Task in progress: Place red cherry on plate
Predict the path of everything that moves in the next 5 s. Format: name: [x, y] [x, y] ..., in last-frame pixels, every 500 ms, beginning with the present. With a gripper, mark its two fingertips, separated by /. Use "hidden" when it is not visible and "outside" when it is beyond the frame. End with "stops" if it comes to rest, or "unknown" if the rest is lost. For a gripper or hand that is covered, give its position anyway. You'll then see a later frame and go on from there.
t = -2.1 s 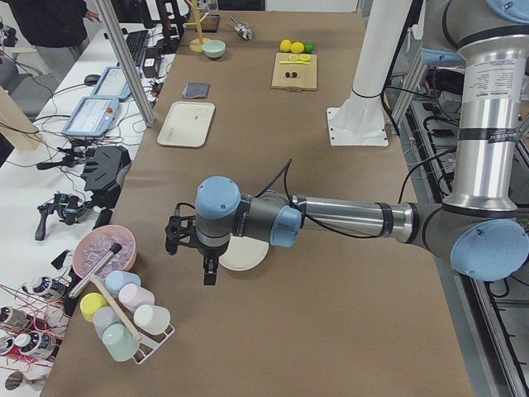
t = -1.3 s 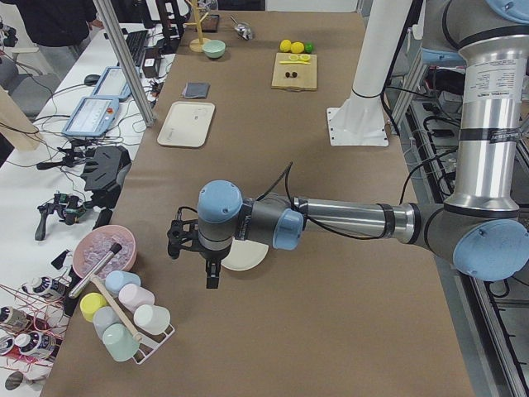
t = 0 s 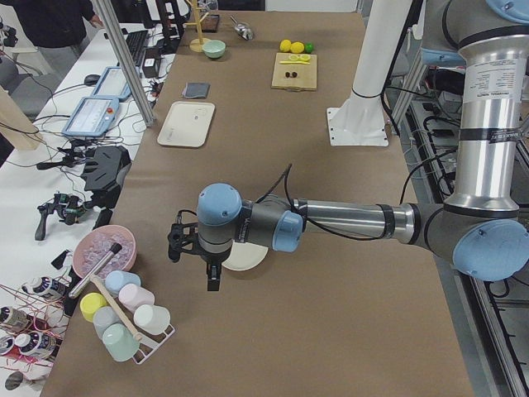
left gripper: [213, 291]/[214, 286] [213, 292]/[214, 287] [213, 293]/[214, 288] [211, 292]/[213, 287] [209, 289]/[210, 284] [211, 287]/[213, 282] [220, 285]/[222, 279] [227, 283]/[230, 277] [235, 282]/[236, 275] stops

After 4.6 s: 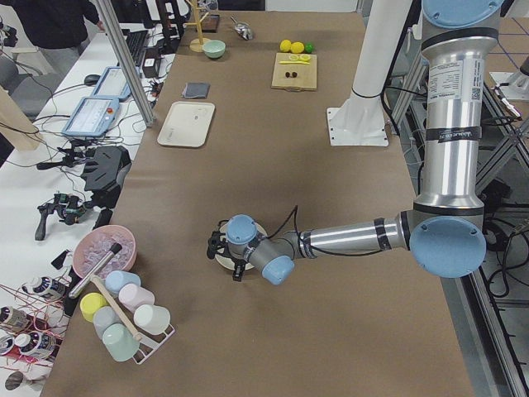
round cream plate: [241, 246] [245, 243] [244, 236] [234, 223] [228, 183] [222, 138] [232, 129] [245, 125] [257, 122] stops
left gripper: [236, 280]/[238, 275] [236, 278]/[238, 274] [233, 273]/[234, 270] [222, 263]/[223, 260] [208, 212]/[208, 209] [192, 155]/[193, 152] [212, 143]/[213, 141] [238, 139]/[239, 137] [264, 136]/[264, 133] [252, 135]/[252, 133] [243, 135]/[243, 133]
right gripper: outside outside outside outside outside outside outside outside [260, 23]/[261, 22] [271, 41]/[272, 39] [280, 57]/[281, 55]

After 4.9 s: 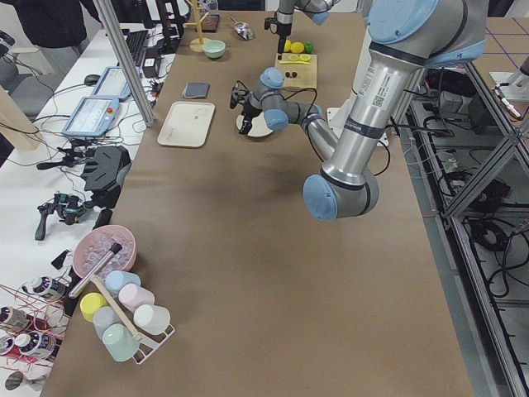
pair of dark red cherries: [291, 74] [291, 74] [291, 74] [291, 75] [290, 76] hidden hidden hidden hidden [257, 124] [257, 124]
left gripper: [243, 135]/[244, 132] [242, 137]/[243, 135] [240, 139]/[241, 137] [241, 142]/[242, 140] [240, 142]/[241, 139] [236, 146]/[236, 144] [230, 153]/[231, 150] [224, 160]/[225, 157] [224, 169]/[225, 166] [225, 179]/[226, 175] [221, 200]/[222, 196]
right gripper: [279, 55]/[280, 52] [283, 63]/[283, 60] [286, 72]/[286, 69] [287, 77]/[287, 75] [286, 78]/[286, 76] [277, 87]/[277, 84] [265, 98]/[265, 95] [253, 110]/[253, 107] [247, 108]/[248, 105] [243, 104]/[243, 101] outside

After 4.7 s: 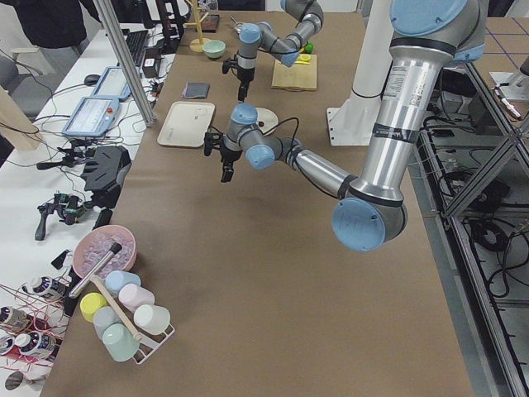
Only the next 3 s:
left gripper: [226, 183]/[226, 179] [218, 213]/[219, 209] [210, 244]/[211, 239] [205, 272]/[207, 267] [220, 289]/[222, 284] [221, 290]/[223, 286] [223, 292]/[224, 287]

